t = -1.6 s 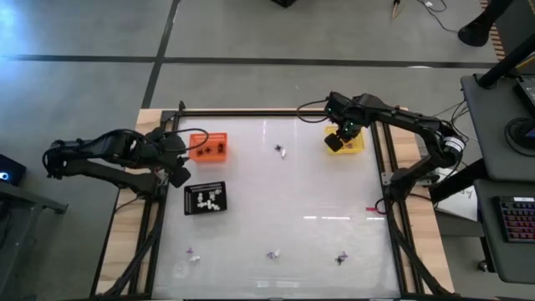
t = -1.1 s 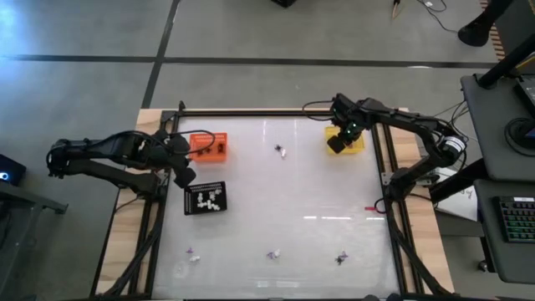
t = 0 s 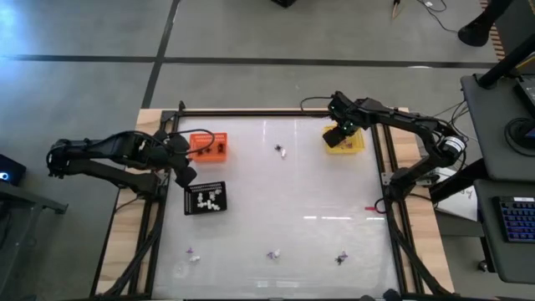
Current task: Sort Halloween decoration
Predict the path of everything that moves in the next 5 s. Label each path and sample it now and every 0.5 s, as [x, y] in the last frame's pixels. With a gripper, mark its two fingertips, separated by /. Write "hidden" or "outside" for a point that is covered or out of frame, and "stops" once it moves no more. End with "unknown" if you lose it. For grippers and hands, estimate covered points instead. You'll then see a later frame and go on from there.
robot's right gripper: [338, 136]/[341, 133] [301, 123]/[304, 120] [284, 140]/[286, 138] [277, 149]/[279, 146] [277, 149]/[279, 147] [278, 148]/[278, 148] [275, 141]/[276, 139] [275, 143]/[277, 140] [276, 145]/[278, 144] [268, 142]/[268, 142] [250, 133]/[250, 133]

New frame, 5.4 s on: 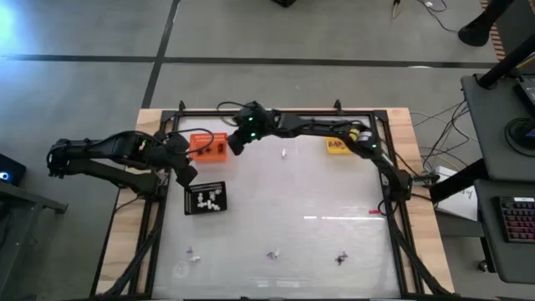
robot's right gripper: [229, 138]/[229, 138] [215, 145]/[215, 145] [219, 153]/[220, 152] [216, 150]/[218, 148] [221, 148]/[223, 145] [221, 151]/[223, 148] [227, 155]/[229, 153] [237, 159]/[237, 158] [238, 155]/[238, 154] [238, 161]/[241, 158] [237, 159]/[241, 155]

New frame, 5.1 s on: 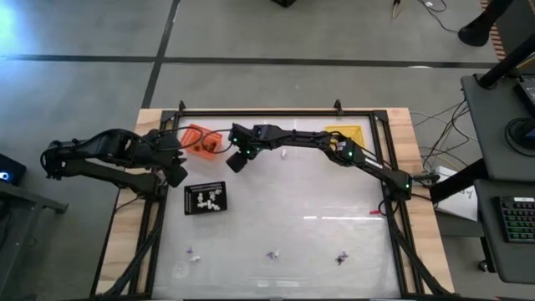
robot's left gripper: [183, 154]/[186, 159] [184, 154]/[187, 159] [185, 154]/[188, 159] [185, 154]/[188, 159] [186, 154]/[189, 158] [188, 153]/[191, 158] [193, 152]/[196, 156] stops
robot's right gripper: [237, 160]/[242, 156] [237, 160]/[241, 157] [242, 160]/[243, 159] [245, 158]/[245, 158] [225, 145]/[225, 145] [217, 137]/[217, 137] [214, 133]/[214, 133] [213, 138]/[213, 138] [213, 135]/[214, 135] stops

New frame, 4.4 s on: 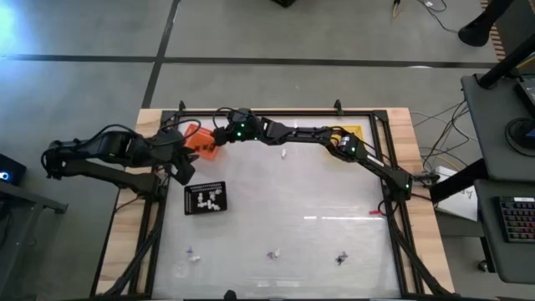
robot's left gripper: [195, 152]/[198, 156] [197, 153]/[199, 157] [197, 161]/[199, 165] [197, 162]/[199, 167] [197, 184]/[197, 189] [197, 199]/[197, 204] [200, 203]/[199, 208] stops
robot's right gripper: [211, 133]/[213, 132] [210, 132]/[211, 132] [226, 144]/[227, 143] [270, 138]/[271, 136] [305, 166]/[306, 164] [327, 195]/[330, 191] [340, 224]/[345, 220] [343, 245]/[350, 243] [342, 253]/[349, 252] [342, 256]/[348, 255] [348, 257]/[349, 257]

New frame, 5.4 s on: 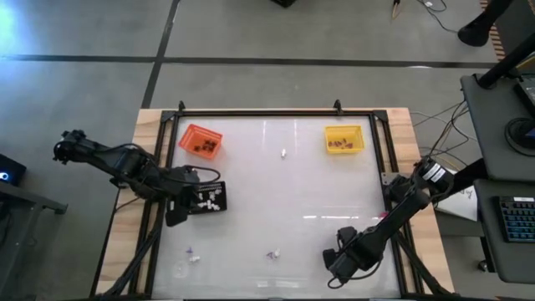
robot's left gripper: [201, 203]/[200, 209] [200, 199]/[199, 204] [200, 192]/[200, 197] [203, 179]/[204, 184] [201, 179]/[203, 184] [201, 179]/[203, 184] [201, 179]/[203, 184] [203, 183]/[205, 187] [208, 192]/[210, 196] [225, 198]/[227, 203] [240, 209]/[243, 214]
robot's right gripper: [348, 259]/[348, 259] [344, 250]/[344, 250] [340, 219]/[340, 219] [343, 175]/[343, 175] [344, 141]/[344, 141] [342, 141]/[342, 141] [338, 138]/[341, 137] [329, 134]/[332, 133] [324, 117]/[327, 116] [332, 118]/[336, 117] [341, 126]/[346, 125]

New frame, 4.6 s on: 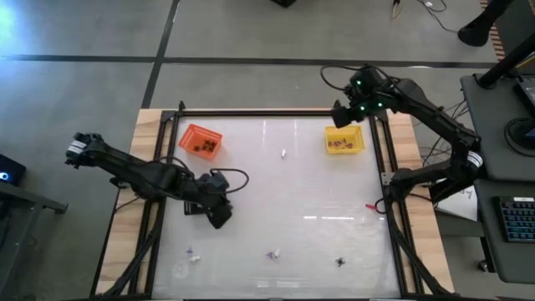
robot's left gripper: [229, 203]/[231, 207] [243, 210]/[247, 215] [259, 219]/[263, 224] [263, 229]/[269, 234] [269, 238]/[273, 243] [274, 247]/[278, 252] [275, 255]/[279, 260] [275, 253]/[277, 257] [277, 240]/[277, 240] [262, 229]/[262, 229] [241, 214]/[241, 214]
robot's right gripper: [335, 120]/[339, 119] [341, 128]/[346, 127] [341, 133]/[346, 131] [345, 137]/[349, 134] [345, 136]/[350, 133] [345, 136]/[350, 133] [345, 136]/[350, 133] [345, 136]/[349, 133] [346, 136]/[350, 133] [349, 137]/[353, 134] [356, 138]/[360, 135]

